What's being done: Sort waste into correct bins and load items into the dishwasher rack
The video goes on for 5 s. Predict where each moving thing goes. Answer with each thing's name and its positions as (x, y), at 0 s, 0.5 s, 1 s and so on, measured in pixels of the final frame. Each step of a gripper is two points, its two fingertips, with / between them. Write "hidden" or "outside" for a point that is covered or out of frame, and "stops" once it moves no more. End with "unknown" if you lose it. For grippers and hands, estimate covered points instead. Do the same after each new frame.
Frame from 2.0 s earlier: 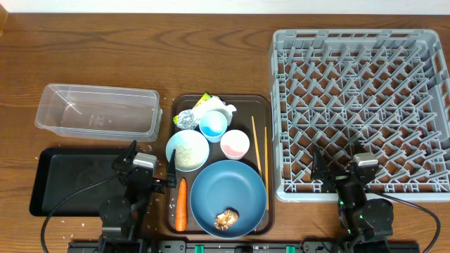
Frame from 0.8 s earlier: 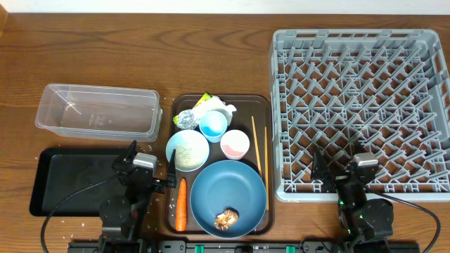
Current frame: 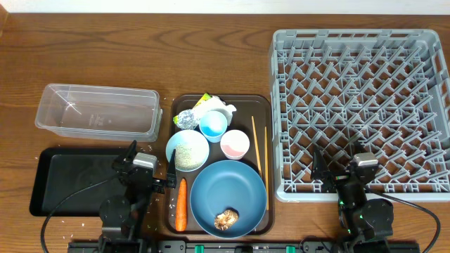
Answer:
light blue cup: (213, 125) (213, 125) (213, 125) (213, 125) (213, 125) (213, 125) (214, 125) (213, 116) (207, 104) (220, 114) (220, 118)
left gripper: (134, 141)/(174, 150) (139, 141)/(177, 150) (152, 137)/(188, 149) (164, 127)/(192, 138) (198, 114)/(204, 128) (201, 119)/(208, 125) (200, 123)/(209, 125) (198, 116)/(207, 118) (191, 107)/(198, 103) (210, 109)/(211, 113) (210, 114)/(211, 117)
right gripper: (316, 148)/(356, 143) (314, 148)/(354, 142) (304, 149)/(343, 137) (305, 143)/(333, 127) (302, 143)/(296, 119) (301, 143)/(289, 118) (301, 143)/(289, 118) (301, 143)/(289, 118) (297, 138)/(282, 115) (252, 141)/(259, 107) (238, 154)/(246, 111)

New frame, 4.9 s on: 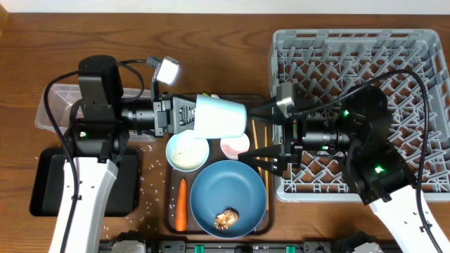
light blue cup: (219, 117) (223, 121) (223, 120) (238, 113) (317, 108) (418, 124) (422, 147) (418, 153) stops
left gripper: (210, 113)/(211, 117) (213, 116)/(214, 119) (213, 116)/(214, 119) (213, 111)/(215, 116) (213, 105)/(215, 113) (213, 105)/(215, 113) (213, 105)/(215, 113) (213, 105)/(215, 113) (225, 114)/(227, 120) (220, 125)/(219, 139) (220, 130)/(221, 141)
right gripper: (238, 156)/(246, 112) (235, 143)/(243, 99) (226, 141)/(236, 101) (236, 132)/(248, 101) (310, 123)/(329, 103) (403, 134)/(427, 121) (411, 148)/(426, 133) (415, 140)/(423, 124) (385, 121)/(382, 100) (360, 122)/(352, 101) (357, 124)/(348, 103)

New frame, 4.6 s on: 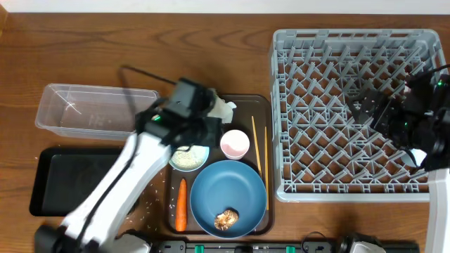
pink cup: (235, 144) (233, 143) (231, 142) (226, 136) (207, 114) (212, 125) (211, 126) (210, 126) (225, 124) (304, 109) (379, 114)
left gripper: (219, 126)/(218, 141) (220, 131)/(222, 142) (221, 136)/(226, 142) (217, 135)/(224, 138) (193, 115)/(198, 116) (202, 122)/(204, 126) (201, 123)/(202, 127) (201, 123)/(202, 127) (202, 119)/(203, 126) (213, 109)/(215, 120) (217, 105)/(219, 118)
right gripper: (357, 122)/(349, 101) (357, 125)/(348, 104) (358, 127)/(347, 106) (355, 130)/(341, 108) (342, 134)/(317, 108) (245, 145)/(254, 108) (221, 156)/(224, 107) (210, 150)/(214, 107) (225, 144)/(233, 109) (297, 125)/(314, 104) (366, 122)/(388, 111)

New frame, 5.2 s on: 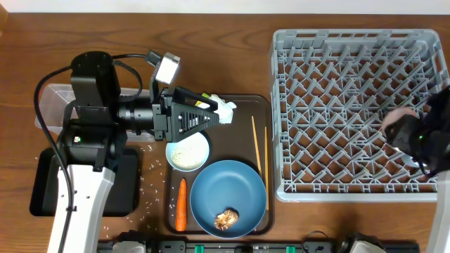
pink cup: (401, 124) (395, 135) (390, 145) (380, 151) (374, 154) stops
left gripper: (217, 105)/(219, 118) (217, 105)/(219, 118) (217, 105)/(219, 118) (216, 104)/(220, 116) (215, 113)/(219, 122) (208, 129)/(210, 138) (201, 130)/(202, 142) (202, 133)/(203, 145) (206, 138)/(205, 151) (214, 139)/(212, 152) (220, 128)/(217, 142)
right gripper: (386, 131)/(408, 119) (383, 137)/(404, 125) (380, 142)/(400, 131) (380, 140)/(380, 126) (376, 140)/(363, 119) (368, 143)/(355, 115) (361, 143)/(344, 116) (352, 146)/(334, 118) stops

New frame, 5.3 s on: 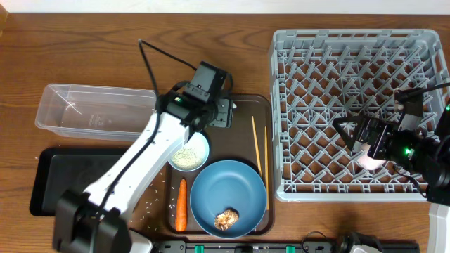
crumpled white napkin: (215, 110) hidden (217, 112) (212, 96) (164, 110) (125, 122) stops
yellow-green foil wrapper: hidden hidden hidden hidden hidden (191, 112) (192, 112) (188, 111) (167, 103) (147, 95) (131, 91)
left gripper: (228, 107)/(224, 123) (229, 107)/(224, 122) (226, 115)/(224, 119) (216, 102)/(214, 108) (170, 100)/(170, 108) (139, 99)/(140, 110) (170, 105)/(169, 115) (191, 108)/(188, 118) (171, 106)/(169, 113) (150, 103)/(151, 109) (134, 101)/(135, 106)

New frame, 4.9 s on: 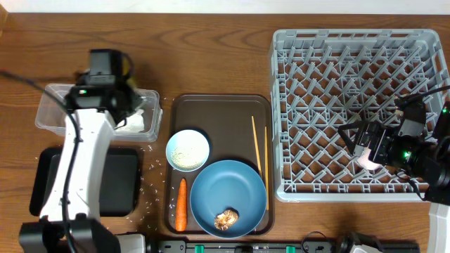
yellow-green foil wrapper: (131, 89) (132, 100) (134, 111) (135, 117) stops
left gripper: (134, 100)/(136, 105) (131, 104)/(132, 110) (132, 106)/(128, 118) (143, 114)/(134, 131) (169, 132)/(163, 145) (189, 141)/(185, 156) (186, 145)/(182, 160) (187, 144)/(183, 160) (196, 145)/(191, 160) (201, 147)/(197, 161) (202, 148)/(198, 161)

